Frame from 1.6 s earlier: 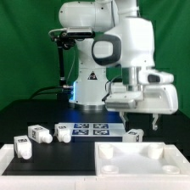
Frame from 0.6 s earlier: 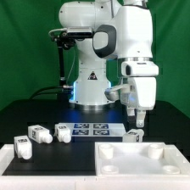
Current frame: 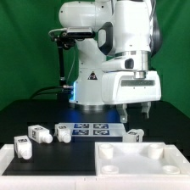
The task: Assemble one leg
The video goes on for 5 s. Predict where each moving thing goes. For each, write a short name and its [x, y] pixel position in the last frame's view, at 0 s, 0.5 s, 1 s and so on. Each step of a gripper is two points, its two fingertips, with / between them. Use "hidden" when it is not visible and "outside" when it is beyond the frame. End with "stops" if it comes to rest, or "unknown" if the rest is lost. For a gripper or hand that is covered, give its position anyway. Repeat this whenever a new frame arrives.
white table leg with tags: [133, 137] [133, 137] [133, 137] [133, 137] [133, 137] [133, 137] [133, 137] [133, 137] [133, 137] [131, 133] [131, 123]
gripper: [128, 122]/[143, 119] [125, 122]/[146, 120] [129, 124]/[156, 123] [129, 124]/[154, 124] [126, 124]/[150, 128] [115, 125]/[138, 129] [113, 128]/[136, 133] [119, 134]/[141, 140] [124, 136]/[138, 139] [126, 122]/[136, 124] [125, 120]/[136, 120]

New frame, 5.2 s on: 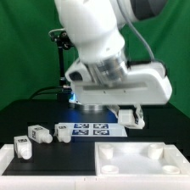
white table leg with tags: [130, 119] [142, 107] [160, 118] [171, 127] [174, 134] [174, 141] [173, 147] [170, 152] stops
gripper: [125, 119]/[137, 119] [133, 104]/[148, 102] [148, 109]/[164, 107] [164, 116]/[181, 115] [164, 132]/[179, 131] [166, 134]/[181, 134] [165, 138]/[180, 138] [161, 144]/[176, 144] [155, 145]/[180, 144] [155, 139]/[188, 137] [152, 144]/[186, 141]

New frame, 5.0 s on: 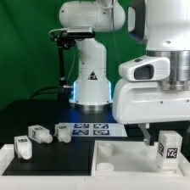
white table leg with tags: [169, 152] [169, 152] [170, 153] [171, 153] [172, 153] [172, 153] [172, 153] [173, 154] stops
gripper: [152, 144]/[186, 141] [161, 143]/[177, 143] [163, 143]/[179, 145] [166, 141]/[175, 146] [160, 140]/[187, 148] [156, 143]/outside [163, 146]/outside [165, 146]/[182, 148] [172, 144]/[181, 148] [163, 145]/outside [155, 147]/outside

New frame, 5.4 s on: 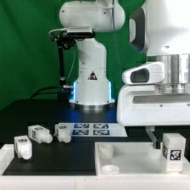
gripper: [159, 148]/[188, 147] [165, 147]/[181, 148] [170, 145]/[179, 150] [159, 148]/[188, 151] [157, 150]/outside [164, 151]/[188, 148] [166, 151]/[182, 151] [166, 149]/[178, 153] [164, 149]/[179, 154] [159, 149]/outside [156, 153]/[187, 149]

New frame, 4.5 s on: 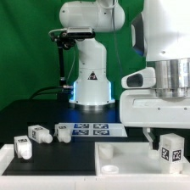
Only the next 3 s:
white table leg with tags: [172, 155] [172, 155] [172, 155] [167, 154] [153, 153] [148, 153] [150, 153]
white square tabletop: [137, 161] [137, 161] [137, 161] [134, 159] [126, 155] [124, 157] [124, 157]
gripper: [159, 149]/outside [156, 153]/[187, 149] [160, 152]/[184, 150] [164, 151]/[180, 152] [146, 148]/[159, 152] [140, 147]/[152, 152] [142, 117]/[170, 122]

